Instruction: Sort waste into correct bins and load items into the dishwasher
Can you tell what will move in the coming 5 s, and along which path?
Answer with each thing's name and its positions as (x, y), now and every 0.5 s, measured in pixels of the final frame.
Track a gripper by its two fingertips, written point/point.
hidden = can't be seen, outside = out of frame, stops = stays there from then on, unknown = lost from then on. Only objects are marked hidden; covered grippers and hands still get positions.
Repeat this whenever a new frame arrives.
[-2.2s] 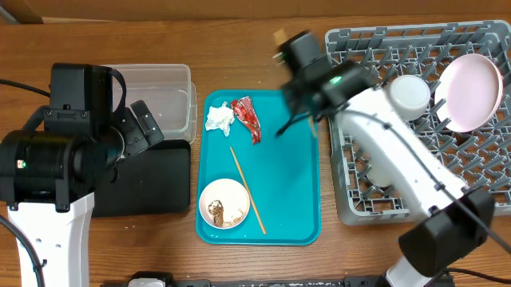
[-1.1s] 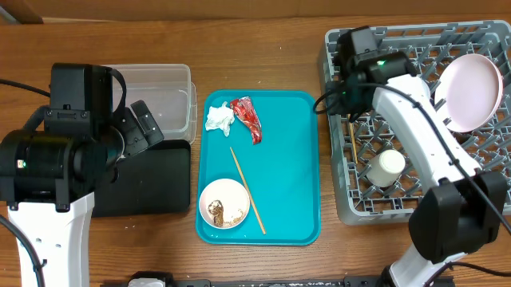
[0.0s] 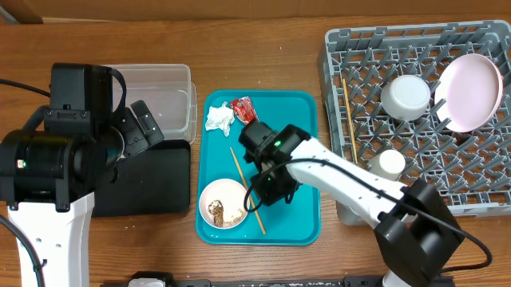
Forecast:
wooden chopstick: (248, 190) (248, 190) (248, 190) (247, 191) (247, 193) (255, 186) (281, 140) (320, 86) (349, 92) (350, 121) (350, 121)
robot's right gripper: (264, 202)/(276, 195) (259, 215)/(271, 206) (264, 219)/(275, 210) (261, 224)/(273, 212) (265, 222)/(274, 210) (274, 206)/(275, 206) (284, 167)/(284, 167) (338, 111)/(338, 111) (351, 129)/(351, 129) (324, 122)/(356, 120) (329, 146)/(376, 138)

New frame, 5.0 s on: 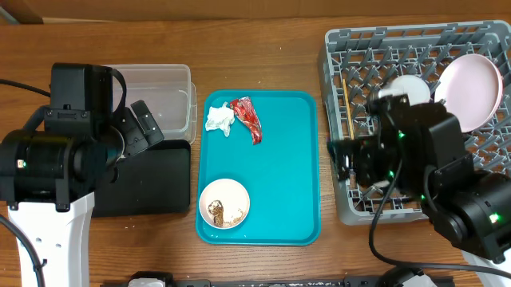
robot's left gripper: (100, 151)/(148, 125) (100, 151)/(148, 125) (100, 151)/(148, 125) (100, 151)/(148, 125) (100, 151)/(148, 125) (100, 151)/(148, 125) (101, 146)/(149, 119) (184, 114)/(225, 98) (234, 113)/(262, 104) (253, 126)/(254, 126) (251, 112)/(251, 112)
robot's right gripper: (329, 146)/(376, 138) (371, 118)/(423, 117) (406, 146)/(453, 157) (401, 162)/(444, 171) (393, 156)/(432, 165) stops

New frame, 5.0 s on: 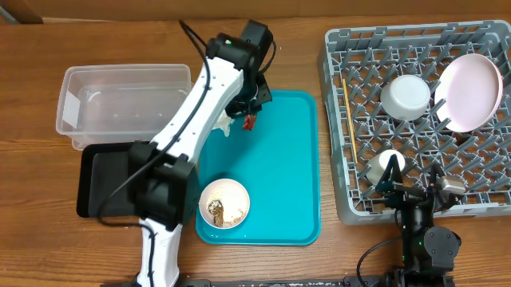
red wrapper: (248, 110) (204, 119) (177, 124) hidden hidden (162, 124) stops
crumpled white napkin: (220, 118) (220, 118) (220, 118) (220, 118) (220, 118) (220, 118) hidden (132, 112) hidden (131, 120) (131, 120)
robot's left gripper: (251, 112)/(251, 112) (213, 116)/(213, 116) (163, 111)/(163, 111) (141, 112)/(162, 95) (169, 97)/(202, 83) (206, 119)/(237, 116) (219, 127)/(219, 127) (132, 101)/(151, 90) (140, 124)/(178, 108) (222, 176)/(256, 176) (236, 203)/(251, 203)

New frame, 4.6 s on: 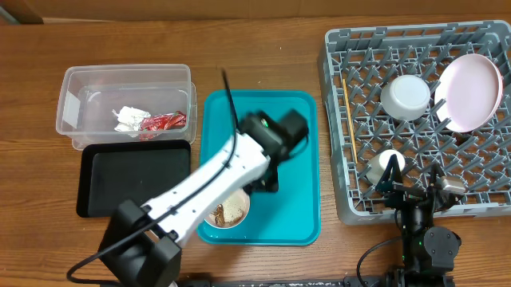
small pink bowl: (224, 203) (224, 203) (223, 198) (216, 190) (191, 173) (169, 164) (157, 162) (150, 156) (148, 154) (184, 136) (262, 105)
brown food scrap: (216, 212) (216, 212) hidden hidden (175, 171) (163, 168) (149, 177) (129, 206) stops
white rice: (229, 206) (229, 206) (227, 201) (220, 193) (195, 175) (168, 165) hidden (149, 185) stops
robot's left gripper: (231, 187)/(257, 187) (238, 202)/(252, 201) (243, 197)/(249, 197) (245, 194)/(245, 194) (223, 168)/(223, 168) (182, 149)/(182, 149) (158, 153)/(158, 153) (148, 152)/(148, 152) (148, 153)/(148, 153) (173, 151)/(173, 151) (287, 102)/(287, 102)

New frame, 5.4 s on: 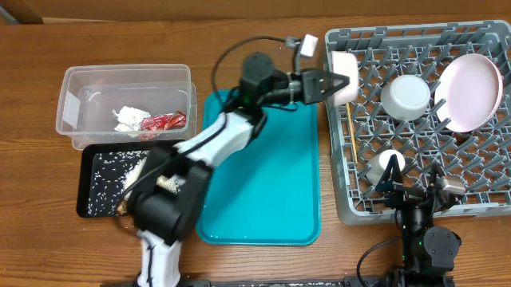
small pink bowl: (343, 78) (353, 85) (361, 83) (367, 83) (375, 94) (374, 95) (378, 98) (377, 103) (365, 106) (359, 108) (356, 109)
robot's left gripper: (351, 81)/(351, 81) (365, 80)/(365, 80) (366, 78)/(366, 78) (371, 81)/(371, 81) (380, 92)/(380, 92) (380, 92)/(380, 92) (381, 94)/(381, 94) (387, 102)/(388, 102) (356, 92)/(371, 83) (315, 98)/(330, 80) (212, 123)/(255, 117)

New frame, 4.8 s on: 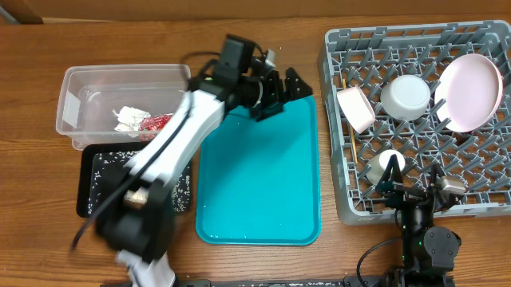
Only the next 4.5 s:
robot's left gripper: (277, 107)/(306, 92) (143, 161)/(196, 157) (117, 195)/(173, 193) (130, 129)/(183, 138) (140, 152)/(186, 158) (143, 164)/(186, 168) stops

